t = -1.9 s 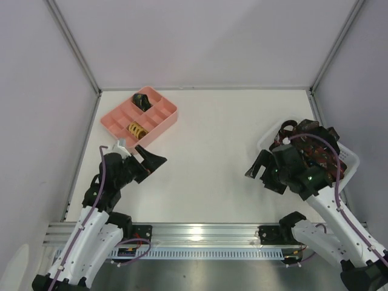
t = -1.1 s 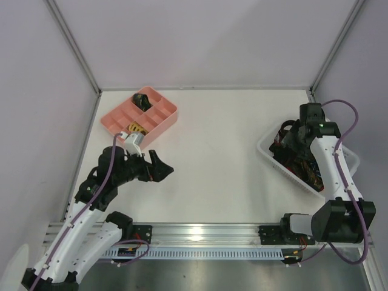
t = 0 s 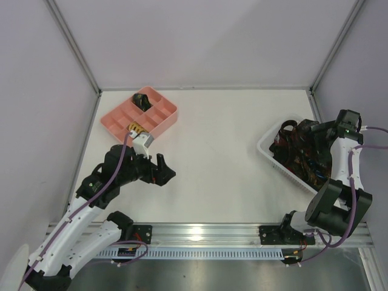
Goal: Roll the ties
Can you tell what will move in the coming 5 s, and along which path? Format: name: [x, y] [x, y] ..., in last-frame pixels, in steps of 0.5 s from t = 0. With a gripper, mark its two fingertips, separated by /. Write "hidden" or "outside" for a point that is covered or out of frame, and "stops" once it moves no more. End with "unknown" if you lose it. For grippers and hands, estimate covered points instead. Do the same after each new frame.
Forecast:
dark red patterned tie: [295, 138] [295, 138] [295, 138] [295, 138] [294, 134] [293, 121] [265, 97] [237, 129] [247, 142] [255, 146] [258, 150]
robot's left gripper: [157, 166]/[175, 172] [158, 167]/[175, 173] [158, 167]/[176, 173] [160, 167]/[176, 173] [160, 167]/[177, 173] [161, 165]/[177, 171] [165, 144]/[180, 153] [195, 122]/[203, 142] [214, 120]/[223, 143] [226, 119]/[248, 138] [237, 122]/[260, 142]
robot's right gripper: [311, 134]/[316, 155] [309, 136]/[311, 155] [307, 139]/[308, 149] [305, 138]/[306, 150] [305, 141]/[305, 141] [316, 98]/[316, 98] [282, 67]/[282, 67] [252, 93]/[252, 93] [244, 105]/[244, 105] [260, 111]/[260, 111] [262, 109]/[262, 109]

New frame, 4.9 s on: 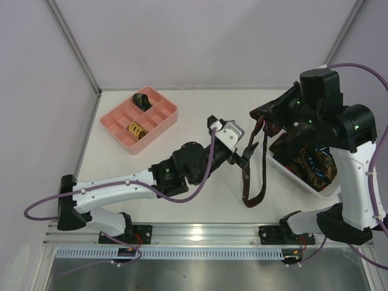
dark red patterned tie: [258, 150] [259, 148] [259, 146] [237, 157] [210, 173] [209, 160] [210, 152] [213, 152] [216, 151] [222, 150] [225, 154]
robot's left gripper: [235, 122]/[258, 141] [253, 124]/[278, 141] [255, 136]/[264, 142] [242, 161]/[242, 161] [216, 186]/[216, 186] [210, 168]/[210, 168] [189, 161]/[204, 158] [185, 174]/[200, 183] [198, 185]/[211, 199] [206, 200]/[206, 200] [212, 206]/[212, 206]
robot's right gripper: [262, 109]/[262, 109] [264, 106]/[264, 106] [267, 104]/[267, 104] [254, 112]/[254, 112] [224, 137]/[224, 137] [224, 128]/[224, 128] [238, 116]/[238, 116] [236, 120]/[236, 120] [238, 127]/[238, 127] [245, 122]/[245, 122] [248, 109]/[248, 109]

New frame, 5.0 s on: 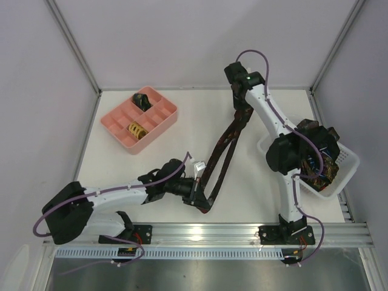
dark red patterned tie: [226, 154] [220, 161] [227, 154] [214, 165] [217, 162] [217, 161] [216, 160] [218, 157] [224, 153] [220, 167] [222, 164]
robot's left gripper: [210, 208]/[210, 208] [200, 214]/[200, 214] [202, 207]/[202, 207] [194, 226]/[196, 225] [194, 227]/[197, 226] [196, 203]/[208, 204] [193, 190]/[207, 190] [193, 206]/[204, 204] [200, 211]/[209, 209] [194, 215]/[204, 214] [182, 213]/[195, 213]
robot's right gripper: [246, 110]/[246, 110] [239, 130]/[239, 130] [254, 121]/[254, 121] [232, 126]/[232, 126] [225, 130]/[240, 127] [246, 111]/[258, 121] [232, 113]/[240, 122] [236, 107]/[237, 109] [239, 95]/[239, 95] [241, 132]/[244, 135] [244, 112]/[254, 119]

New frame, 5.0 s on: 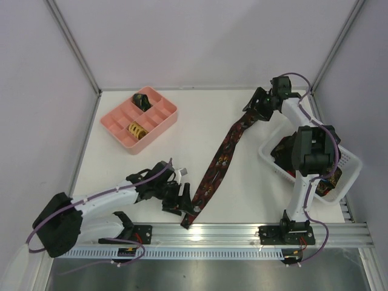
dark red patterned tie: [222, 164] [222, 164] [222, 164] [222, 164] [222, 164] [226, 158] [229, 151] [231, 147] [233, 146] stops
robot's left gripper: [181, 213]/[194, 213] [190, 204]/[197, 203] [188, 204]/[194, 203] [186, 207]/[192, 206] [184, 208]/[193, 207] [182, 211]/[193, 210] [181, 196]/[196, 197] [191, 190]/[203, 193] [201, 193]/[201, 193] [196, 196]/[196, 196] [195, 197]/[195, 197]
robot's right gripper: [244, 111]/[254, 118] [246, 109]/[256, 113] [244, 115]/[250, 117] [244, 116]/[248, 117] [246, 116]/[246, 116] [254, 111]/[254, 111] [257, 99]/[257, 99] [260, 97]/[260, 97] [263, 97]/[263, 97] [267, 100]/[267, 100] [264, 107]/[264, 107]

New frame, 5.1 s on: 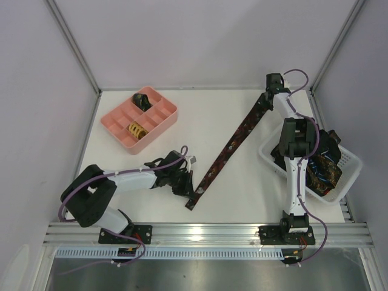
robot's left gripper: [194, 197]/[194, 197] [193, 197]/[193, 197] [191, 196]/[196, 196] [182, 189]/[195, 189] [175, 186]/[191, 187] [187, 152]/[189, 152] [197, 158]/[197, 158] [199, 162]/[200, 162] [200, 163]/[200, 163] [201, 166]/[202, 166] [190, 156]/[192, 156]
robot's right gripper: [264, 107]/[264, 107] [262, 102]/[262, 102] [265, 103]/[265, 103] [264, 101]/[268, 104] [262, 101]/[269, 105] [237, 119]/[240, 121] [222, 163]/[222, 163] [211, 168]/[211, 168] [217, 174]/[217, 174] [209, 172]/[209, 172] [215, 175]/[215, 175]

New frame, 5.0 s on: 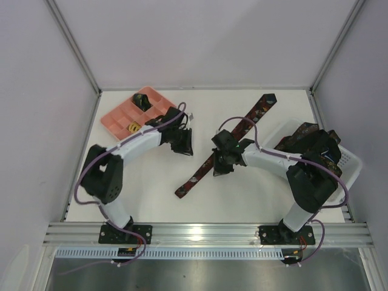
dark red patterned tie: [230, 142] [230, 142] [228, 141] [224, 136] stops
robot's left gripper: [190, 154]/[192, 154] [173, 165]/[176, 164] [167, 168]/[171, 166] [146, 168]/[152, 163] [147, 172]/[154, 167] [147, 172]/[153, 167] [148, 172]/[154, 167] [150, 177]/[157, 171] [153, 178]/[159, 173] [157, 174]/[157, 174] [157, 174]/[157, 174]
robot's right gripper: [215, 174]/[215, 174] [203, 173]/[203, 173] [194, 179]/[194, 179] [179, 163]/[179, 163] [161, 171]/[161, 171] [159, 178]/[159, 178] [162, 169]/[162, 169] [166, 172]/[166, 172] [167, 171]/[167, 171] [167, 169]/[167, 169] [172, 166]/[172, 166]

